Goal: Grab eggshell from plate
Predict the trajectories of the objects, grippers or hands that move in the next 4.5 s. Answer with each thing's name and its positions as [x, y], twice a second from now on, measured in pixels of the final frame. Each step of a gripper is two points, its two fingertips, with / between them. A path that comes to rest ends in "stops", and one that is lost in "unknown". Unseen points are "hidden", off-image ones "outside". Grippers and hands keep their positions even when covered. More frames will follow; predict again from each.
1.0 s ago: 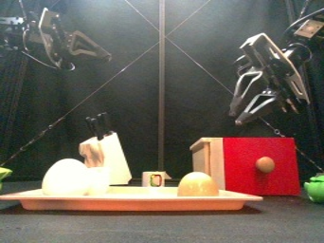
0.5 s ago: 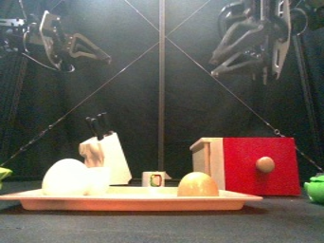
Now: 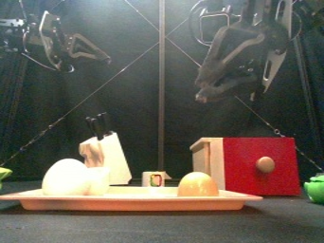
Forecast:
left gripper: [110, 60]/[109, 63] [110, 61]/[108, 64] [105, 71]/[103, 73] [101, 68]/[99, 72] stops
right gripper: [197, 86]/[198, 99] [185, 102]/[194, 127] [180, 92]/[197, 127] [188, 96]/[208, 121] [192, 123]/[205, 140] [195, 169]/[207, 171] [192, 181]/[204, 181] [189, 193]/[202, 190] [185, 198]/[199, 194] [182, 195]/[197, 192]

